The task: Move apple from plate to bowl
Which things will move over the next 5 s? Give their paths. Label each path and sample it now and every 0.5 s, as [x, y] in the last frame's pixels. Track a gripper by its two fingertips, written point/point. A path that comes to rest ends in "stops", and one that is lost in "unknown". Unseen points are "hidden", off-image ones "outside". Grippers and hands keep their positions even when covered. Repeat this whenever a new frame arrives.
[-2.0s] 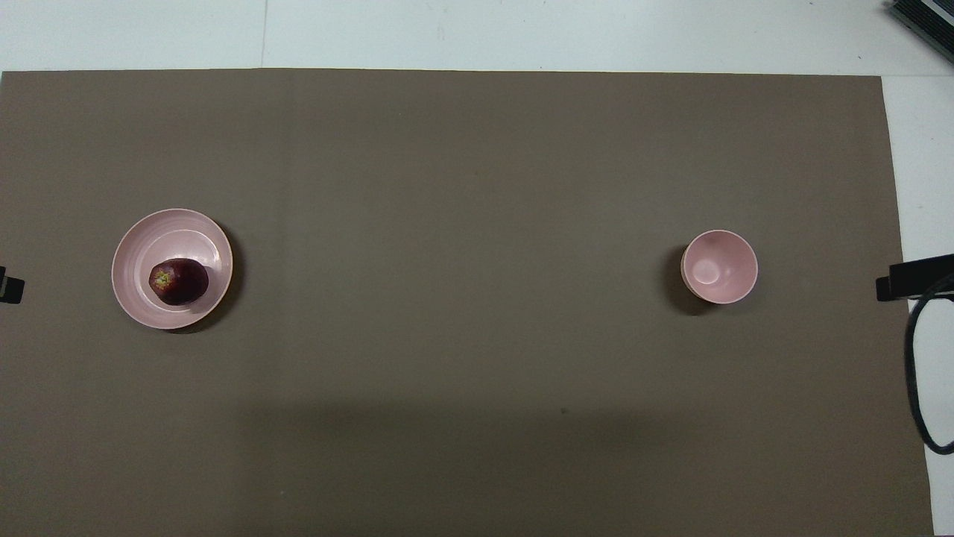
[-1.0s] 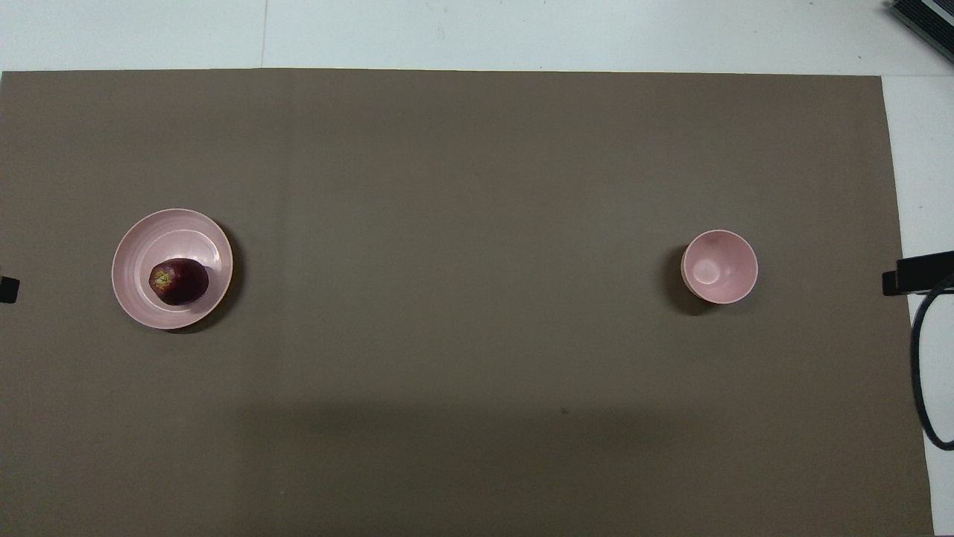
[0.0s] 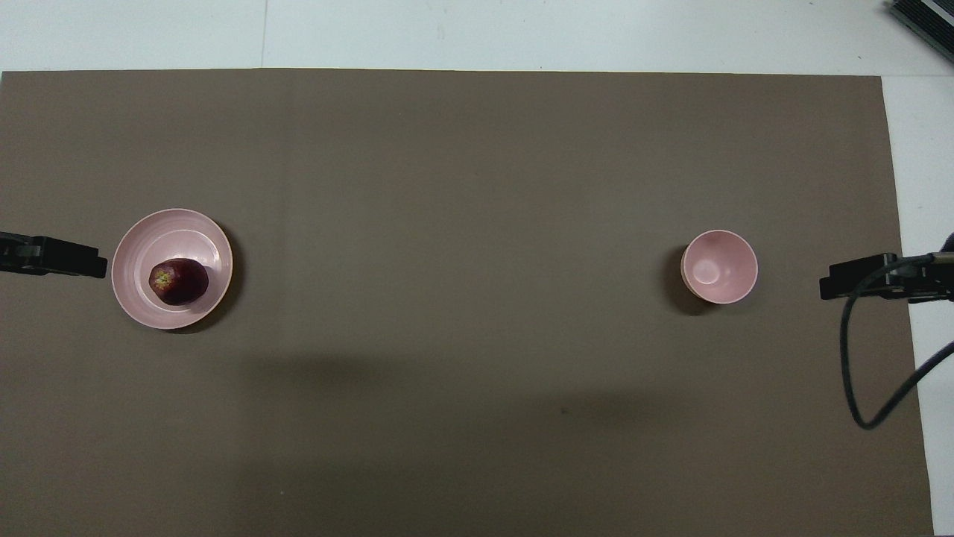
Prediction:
dark red apple: [179, 280] [179, 280] [179, 280] [179, 280] [180, 280] [171, 250] [217, 236] [268, 231] [344, 233] [381, 240] [381, 240]
robot's left gripper: [107, 271]/[29, 268] [173, 271]/[109, 269] [195, 273]/[138, 273] [204, 274]/[152, 275] [203, 278]/[164, 279] [185, 242]/[145, 243] [246, 227]/[212, 234] [333, 219]/[302, 227] [389, 231]/[357, 237] stops
robot's right gripper: [909, 292]/[826, 289] [800, 290]/[728, 281] [722, 291]/[658, 277] [659, 298]/[597, 283] [569, 319]/[511, 295] [501, 311]/[457, 264] [437, 295]/[418, 230] [404, 266]/[394, 197] [386, 272]/[375, 205] [387, 272]/[376, 205] [383, 268]/[374, 214]

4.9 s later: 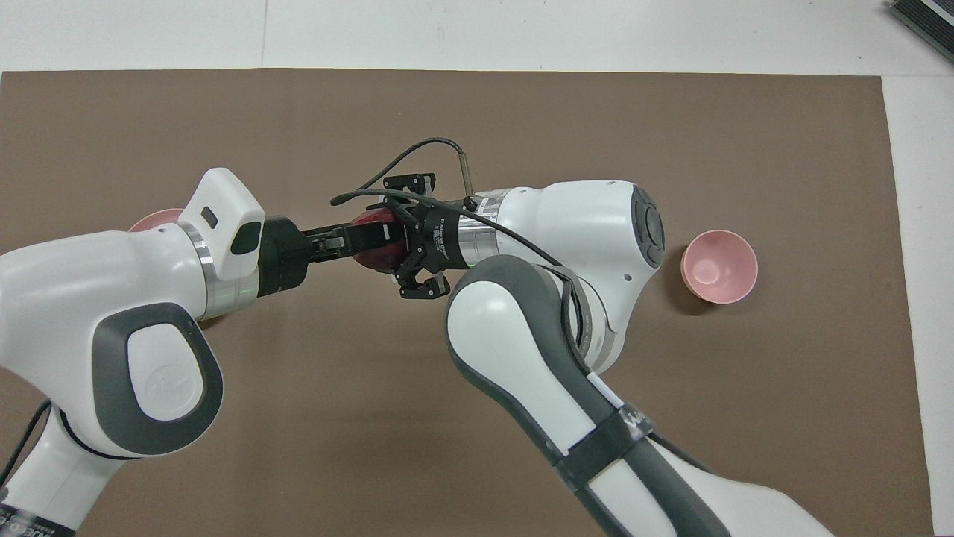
dark red apple: [382, 240] [385, 238] [403, 228] [500, 236] [624, 255] [709, 270] [721, 273] [718, 271] [718, 266] [714, 271] [711, 272]
robot's left gripper: [397, 229]/[365, 235] [396, 232]/[353, 240] [386, 233]/[340, 239] [342, 274]/[286, 263] [282, 276]/[220, 263] [259, 255]/[192, 243] [165, 248]/[84, 238] [82, 242]/outside [70, 261]/outside [79, 281]/outside [72, 280]/outside
robot's right gripper: [384, 267]/[374, 214] [395, 259]/[387, 206] [415, 252]/[406, 201] [513, 263]/[488, 218] [668, 266]/[629, 248] [739, 268]/[700, 261] [731, 268]/[695, 262] [731, 266]/[695, 259] [732, 260]/[696, 253] [739, 258]/[693, 249] [742, 256]/[693, 247]

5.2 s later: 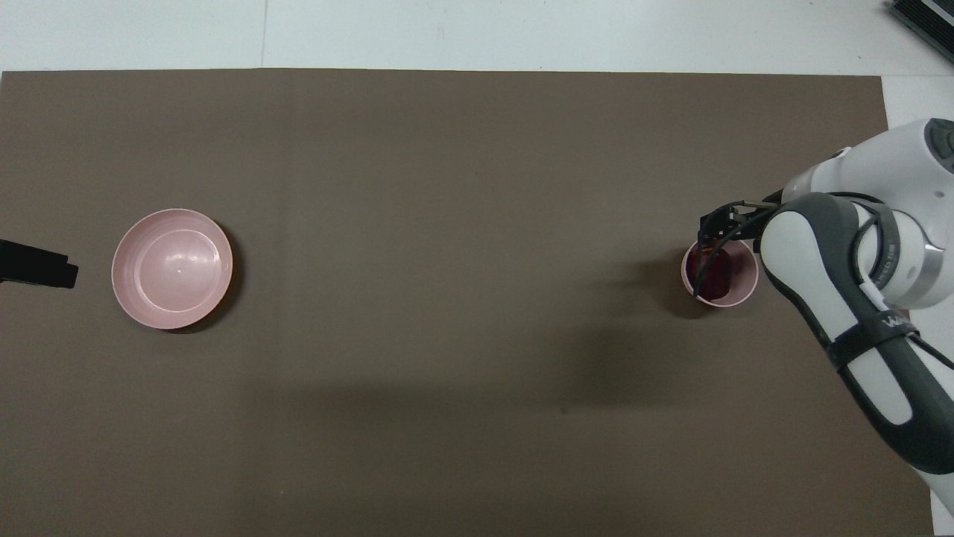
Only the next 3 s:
robot's right gripper: [754, 246]/[702, 238] [826, 223]/[762, 221] outside/[867, 246] outside/[884, 254] stops

